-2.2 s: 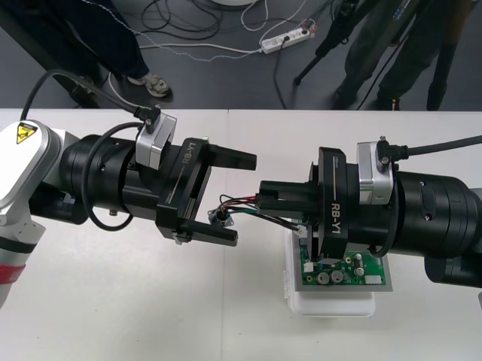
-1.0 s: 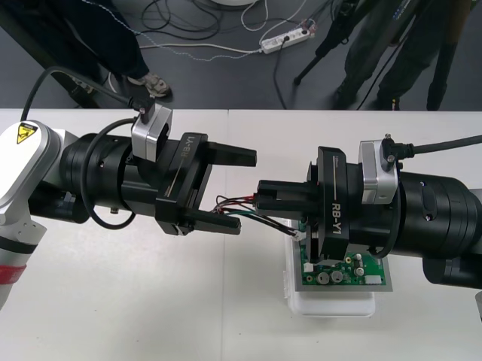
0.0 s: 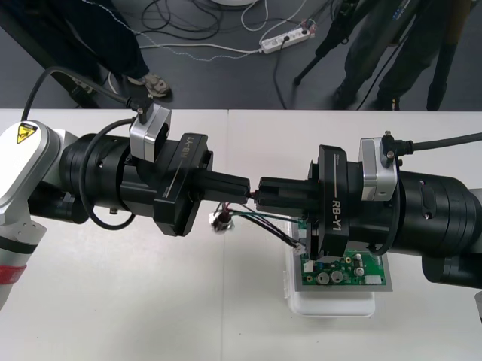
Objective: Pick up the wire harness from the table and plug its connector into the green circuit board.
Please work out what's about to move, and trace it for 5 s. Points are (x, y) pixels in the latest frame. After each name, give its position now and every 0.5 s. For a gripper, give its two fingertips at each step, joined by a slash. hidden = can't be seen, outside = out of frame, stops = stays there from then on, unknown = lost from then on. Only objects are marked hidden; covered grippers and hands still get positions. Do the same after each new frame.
wire harness: (253, 216) (253, 216) (253, 214) (252, 212) (245, 210) (235, 213) (229, 221) (225, 230) (228, 239) (234, 250) (235, 253)
robot's left gripper: (243, 197)/(243, 196) (243, 197)/(243, 196) (243, 196)/(244, 195) (243, 195)/(243, 194) (235, 190)/(235, 189) (224, 197)/(224, 196) (215, 206)/(215, 205) (213, 215)/(213, 215) (219, 230)/(219, 230) (226, 243)/(226, 242) (228, 247)/(228, 247)
robot's right gripper: (257, 195)/(258, 187) (257, 195)/(258, 187) (255, 221)/(259, 166) (254, 233)/(260, 156) (279, 241)/(280, 164) (329, 245)/(324, 170) (350, 232)/(349, 166) (367, 226)/(368, 166) (391, 218)/(395, 162) (394, 218)/(398, 164) (404, 224)/(401, 172)

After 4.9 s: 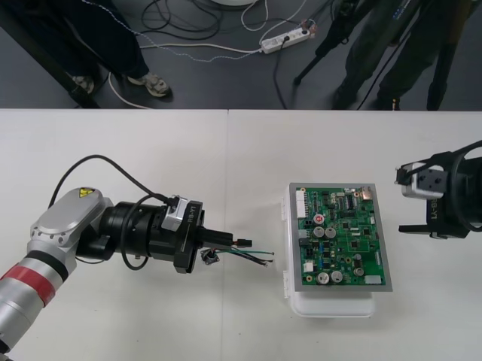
wire harness: (235, 253) (236, 255) (241, 254) (248, 251) (255, 248) (261, 244) (264, 249) (265, 250) stops
robot's left gripper: (227, 247)/(227, 246) (229, 249)/(229, 248) (234, 248)/(234, 248) (245, 247)/(245, 247) (257, 244)/(257, 243) (265, 239)/(265, 238) (271, 245)/(271, 244) (272, 246)/(272, 245) stops
robot's right gripper: (401, 222)/(402, 170) (406, 234)/(400, 185) (402, 246)/(393, 199) (400, 252)/(390, 205) (387, 252)/(379, 206) (382, 259)/(376, 213) stops

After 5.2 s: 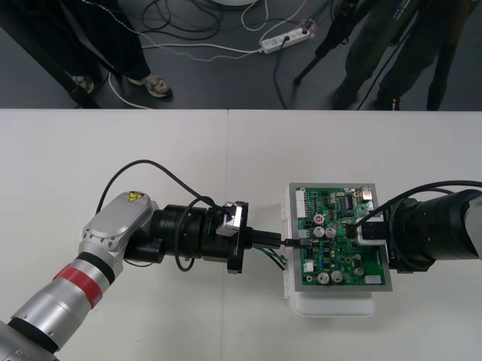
robot's left gripper: (276, 247)/(276, 246) (276, 247)/(276, 246) (276, 246)/(276, 246) (278, 244)/(278, 243) (279, 244)/(279, 243) (280, 244)/(280, 244) (282, 245)/(282, 244) (282, 245)/(282, 244) (285, 253)/(286, 236) (286, 270)/(289, 219) (283, 269)/(286, 218)

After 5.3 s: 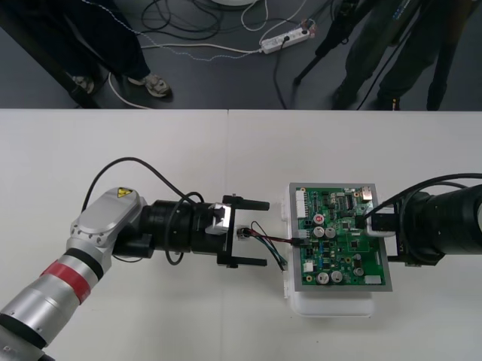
robot's left gripper: (262, 264)/(265, 215) (206, 250)/(212, 203) (158, 246)/(169, 198) (128, 236)/(146, 186) (104, 227)/(127, 174) (87, 204)/(110, 147) (86, 208)/(108, 151) (85, 211)/(106, 155) stops
robot's right gripper: (388, 251)/(384, 204) (388, 243)/(388, 194) (380, 234)/(381, 180) (381, 229)/(382, 172) (396, 219)/(395, 159) (421, 217)/(410, 157) (418, 226)/(403, 167) (396, 229)/(382, 169) (391, 241)/(377, 181) stops

